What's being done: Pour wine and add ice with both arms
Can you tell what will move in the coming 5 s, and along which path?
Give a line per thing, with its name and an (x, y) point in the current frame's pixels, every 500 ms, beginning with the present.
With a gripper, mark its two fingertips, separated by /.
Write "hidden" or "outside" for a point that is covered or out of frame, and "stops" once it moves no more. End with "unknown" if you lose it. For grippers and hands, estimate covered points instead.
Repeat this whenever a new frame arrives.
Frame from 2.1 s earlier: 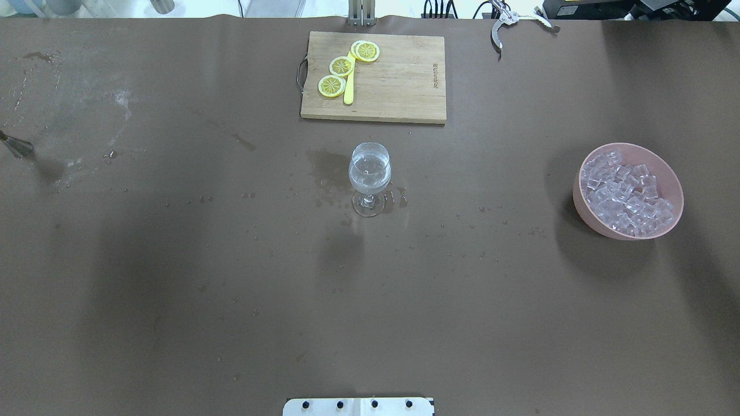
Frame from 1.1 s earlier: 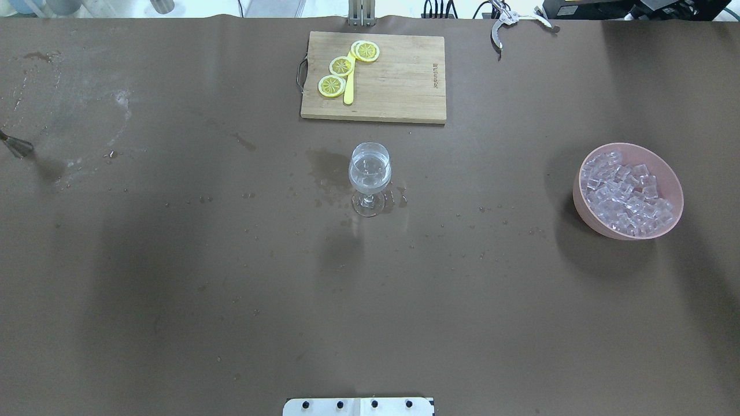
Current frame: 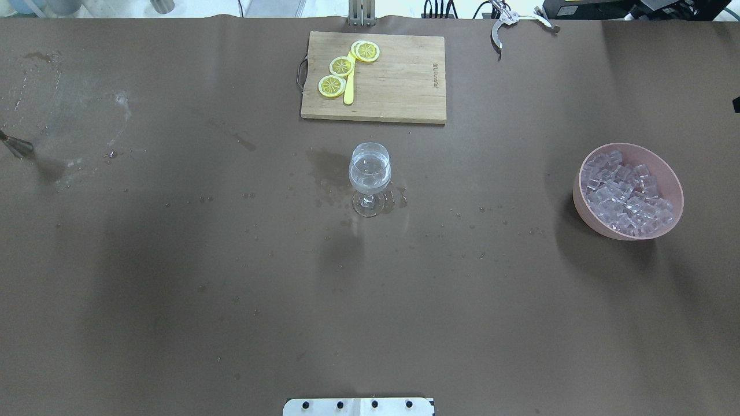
robot's left gripper: outside outside outside outside outside outside/(11, 138) outside/(16, 142) outside/(21, 141) outside/(30, 147) stops
robot's right gripper: (737, 108)/outside (676, 131)/(727, 128) (639, 151)/(683, 141) (630, 171)/(669, 158) (627, 179)/(665, 167) (615, 194)/(652, 182) (609, 204)/(645, 193) (611, 206)/(645, 196) (613, 206)/(645, 197) (611, 205)/(638, 198) (604, 204)/(630, 197)

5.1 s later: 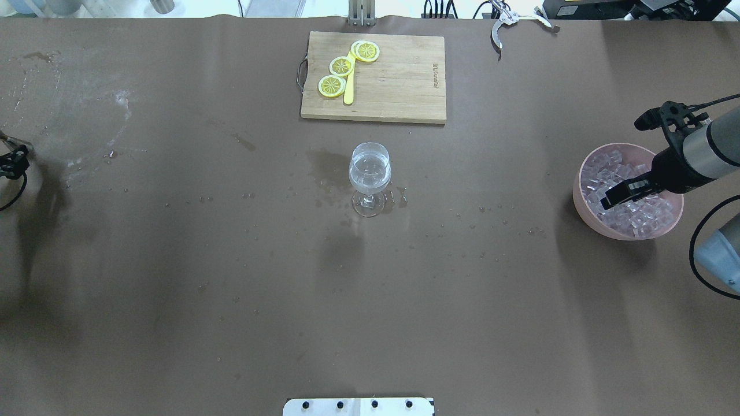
steel jigger: (15, 146) (15, 146) (15, 145) (13, 143) (10, 141) (7, 139) (8, 103) (10, 67) (11, 31) (114, 34) (204, 47)
clear ice cube: (605, 213) (605, 213) (605, 213) (605, 213) (605, 213) (602, 215) (607, 210) (611, 204) (615, 199) (624, 176) (616, 149)
robot's left gripper: outside/(26, 149) outside/(21, 143) outside/(19, 135) outside/(20, 131) (0, 129)/(19, 129) (5, 126)/(15, 126) (6, 106)/(16, 106) (7, 73)/(18, 74) (27, 40)/(40, 42) (114, 42)/(127, 46) (199, 52)/(211, 57)
robot's right gripper: (603, 204)/(630, 197) (601, 204)/(628, 196) (599, 205)/(626, 198) (600, 208)/(627, 201) (602, 211)/(629, 204) (600, 213)/(626, 206) (602, 211)/(615, 207) (603, 210)/(612, 208) (612, 200)/(621, 198) (623, 177)/(634, 176) (619, 152)/(629, 151)

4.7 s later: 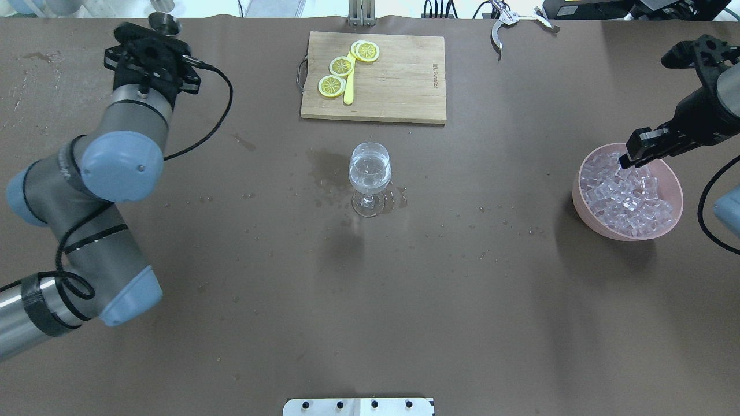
steel jigger: (166, 36) (235, 56) (276, 67) (296, 82) (308, 93) (317, 104) (323, 115) (329, 126) (330, 134) (330, 131) (295, 135)
clear ice cube: (622, 163) (611, 138) (606, 128) (610, 123) (610, 122) (610, 122) (609, 121) (607, 119) (596, 120) (571, 120) (545, 118)
robot's left gripper: (160, 44)/(172, 49) (220, 60)/(231, 65) (255, 66)/(266, 72) (279, 76)/(290, 82) (296, 83)/(304, 90) (305, 89)/(312, 96) (310, 98)/(316, 105) (320, 111)/(325, 118) (320, 118)/(325, 125) (319, 118)/(324, 124) (283, 123)/(292, 129)
robot's right gripper: (622, 164)/(632, 163) (612, 141)/(624, 140) (607, 132)/(618, 132) (610, 128)/(622, 128) (612, 127)/(623, 127) (610, 126)/(622, 126) (609, 124)/(621, 124) (608, 124)/(619, 124) (596, 125)/(608, 125) (570, 125)/(582, 126) (547, 124)/(559, 125)

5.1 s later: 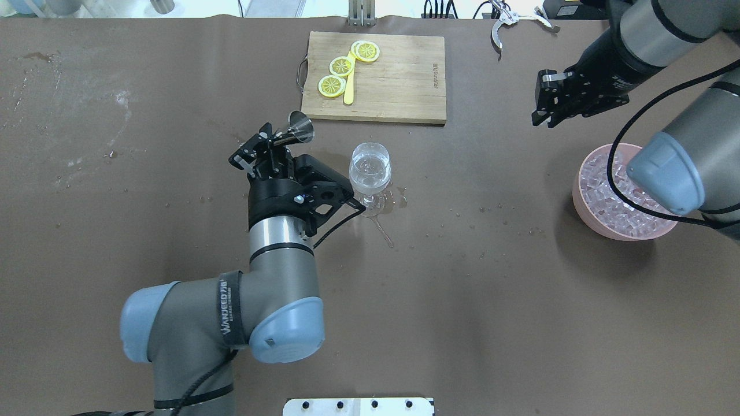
steel jigger: (283, 136) (230, 111) (166, 100) (112, 118) (68, 129) (38, 128) (13, 138) (3, 147) (3, 156) (4, 166) (5, 172)
clear ice cube: (538, 118) (478, 110) (424, 120) (388, 132) (370, 138) (367, 147) (369, 152) (369, 165) (369, 173) stops
robot's left gripper: (268, 126)/(277, 132) (211, 111)/(223, 116) (157, 109)/(169, 113) (110, 129)/(121, 132) (72, 133)/(82, 135) (49, 131)/(59, 133) (19, 134)/(29, 136) (1, 136)/(11, 137) (3, 141)/(13, 142) (0, 148)/(10, 150) outside/(10, 152)
robot's right gripper: (536, 121)/(548, 123) (471, 110)/(484, 112) (417, 121)/(429, 124) (372, 130)/(384, 134) (363, 137)/(375, 141) (358, 144)/(370, 148) (363, 149)/(375, 153) (360, 152)/(374, 156) (353, 145)/(385, 155) (417, 111)/(459, 116) (531, 85)/(580, 85)

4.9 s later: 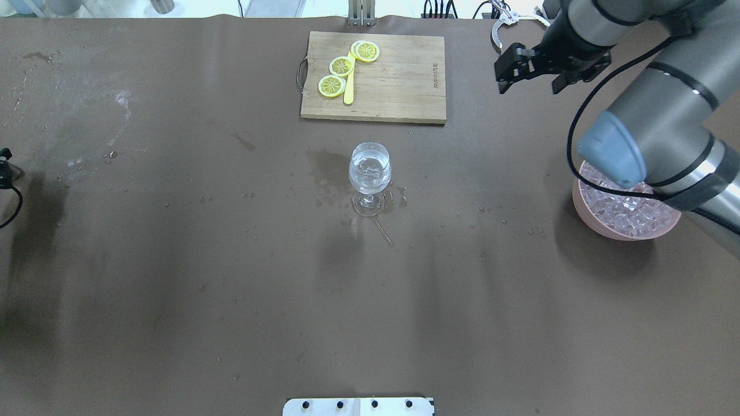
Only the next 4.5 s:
robot's left gripper: outside/(10, 152) outside/(10, 154) outside/(6, 167) outside/(5, 180) outside outside outside outside outside outside
robot's right gripper: (500, 91)/(547, 91) (605, 87)/(655, 84) (675, 85)/(726, 84) outside outside outside stops

